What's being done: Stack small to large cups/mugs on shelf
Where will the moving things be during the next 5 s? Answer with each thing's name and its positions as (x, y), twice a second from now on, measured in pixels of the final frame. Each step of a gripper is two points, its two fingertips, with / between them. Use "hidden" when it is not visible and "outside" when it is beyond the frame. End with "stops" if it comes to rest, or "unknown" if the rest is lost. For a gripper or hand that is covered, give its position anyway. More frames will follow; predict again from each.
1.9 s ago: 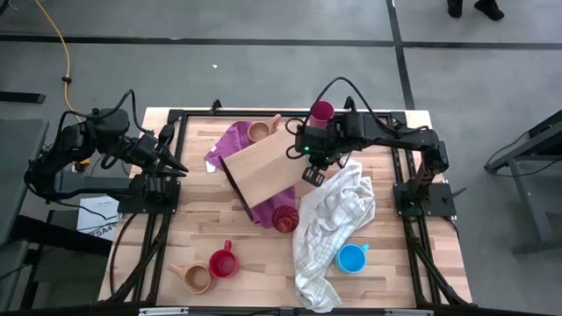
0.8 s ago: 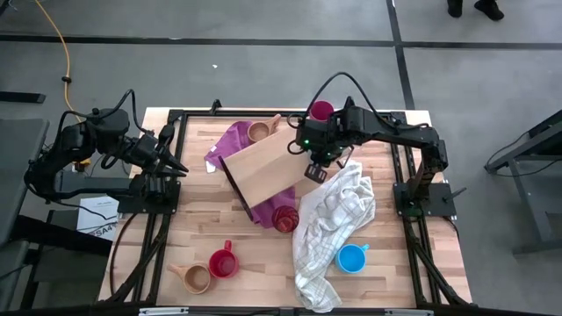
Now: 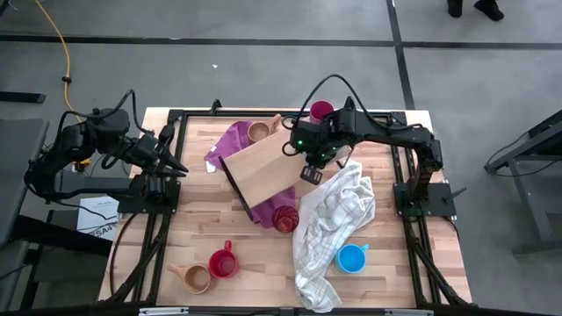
robot's left gripper: (189, 173)/(187, 176) (188, 173)/(187, 176) (188, 173)/(187, 176) (188, 173)/(187, 176) (188, 173)/(187, 176) (188, 173)/(187, 176) (188, 175)/(186, 178) (215, 194)/(213, 197) (252, 221)/(251, 224) (274, 216)/(272, 219) (281, 221)/(280, 224)
robot's right gripper: (311, 162)/(311, 162) (312, 161)/(312, 161) (312, 161)/(312, 161) (313, 161)/(314, 159) (311, 160)/(312, 157) (312, 154)/(314, 151) (302, 150)/(303, 147) (308, 148)/(309, 144) (314, 145)/(315, 141) (319, 148)/(319, 144) (343, 134)/(343, 130)

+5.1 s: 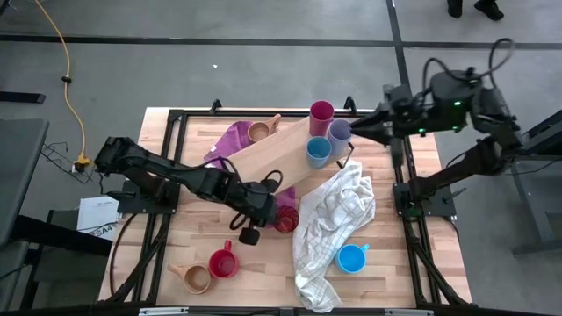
translucent red cup: (285, 219) (285, 219) (285, 219) (285, 219) (284, 219) (283, 220) (284, 219) (288, 217) (292, 215) (290, 200) (285, 177)
robot's left gripper: (281, 221)/(280, 224) (280, 226)/(279, 229) (281, 225)/(277, 233) (278, 226)/(274, 235) (275, 228)/(272, 235) (277, 227)/(274, 234) (275, 232)/(275, 233) (276, 231)/(276, 231) (285, 226)/(285, 226) (286, 219)/(286, 219) (279, 191)/(279, 191)
robot's right gripper: (351, 131)/(351, 127) (363, 131)/(363, 127) stops

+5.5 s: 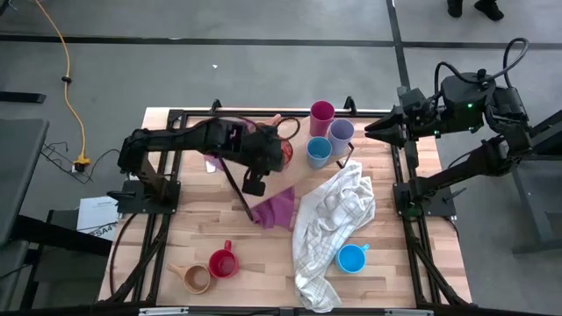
translucent red cup: (279, 154) (280, 143) (281, 133) (283, 129) (285, 129) (285, 130) (285, 131) (286, 132) stops
robot's left gripper: (276, 166)/(276, 166) (275, 153)/(275, 153) (278, 143)/(278, 143) (281, 139)/(281, 139) (280, 139)/(280, 139) (281, 140)/(281, 140) (281, 139)/(281, 139) (282, 141)/(282, 141) (283, 141)/(283, 141) (288, 133)/(287, 136) (269, 135)/(268, 138)

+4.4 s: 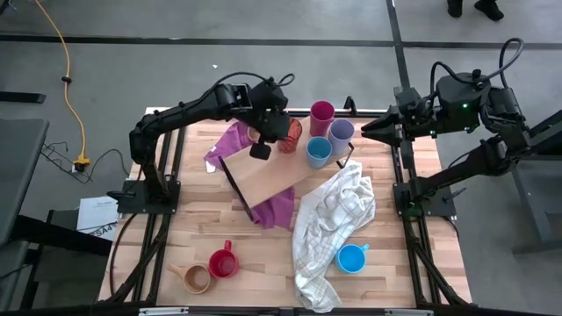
robot's left gripper: (286, 136)/(285, 139) (271, 135)/(270, 137) (269, 137)/(268, 140) (272, 136)/(271, 139) (278, 134)/(277, 137) (283, 134)/(282, 137) (280, 139)/(279, 141) (283, 129)/(282, 132) (281, 115)/(280, 119) (255, 119)/(255, 120) (215, 120)/(215, 121)
robot's right gripper: (362, 134)/(362, 130) (362, 134)/(362, 130) (362, 133)/(362, 129) (362, 134)/(362, 130) (362, 134)/(362, 130) (362, 134)/(362, 130) (362, 134)/(362, 130) (362, 134)/(362, 130) (362, 133)/(362, 128) (360, 131)/(360, 131) (334, 145)/(334, 145)

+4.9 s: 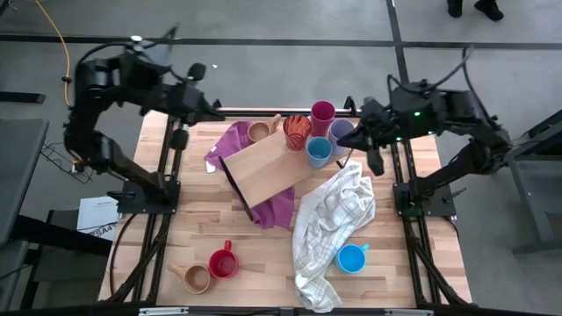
robot's left gripper: (224, 120)/(224, 121) (192, 132)/(192, 132) (185, 147)/(185, 147) (186, 147)/(186, 148) (186, 147)/(186, 148) (186, 144)/(186, 144) (187, 138)/(187, 139) stops
robot's right gripper: (338, 143)/(338, 143) (334, 146)/(334, 146) (338, 149)/(338, 149) (359, 142)/(359, 142) (409, 141)/(409, 141) (469, 123)/(469, 123) (469, 138)/(469, 138) (394, 175)/(394, 175) (373, 205)/(373, 205) (363, 238)/(363, 238) (363, 255)/(363, 255)

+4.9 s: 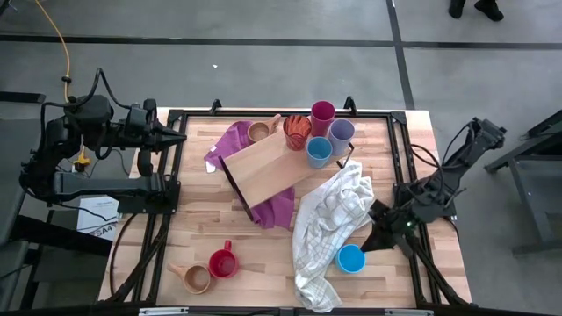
robot's left gripper: (188, 138)/(188, 138) (188, 139)/(188, 140) (187, 141)/(187, 142) (187, 143)/(187, 143) (187, 145)/(187, 145) (187, 146)/(187, 146) stops
robot's right gripper: (362, 251)/(362, 251) (361, 270)/(361, 270) (359, 278)/(359, 278) (358, 280)/(358, 280) (360, 276)/(360, 276) (358, 277)/(358, 276) (356, 280)/(356, 277) (348, 281)/(348, 278) (350, 274)/(350, 271) stops

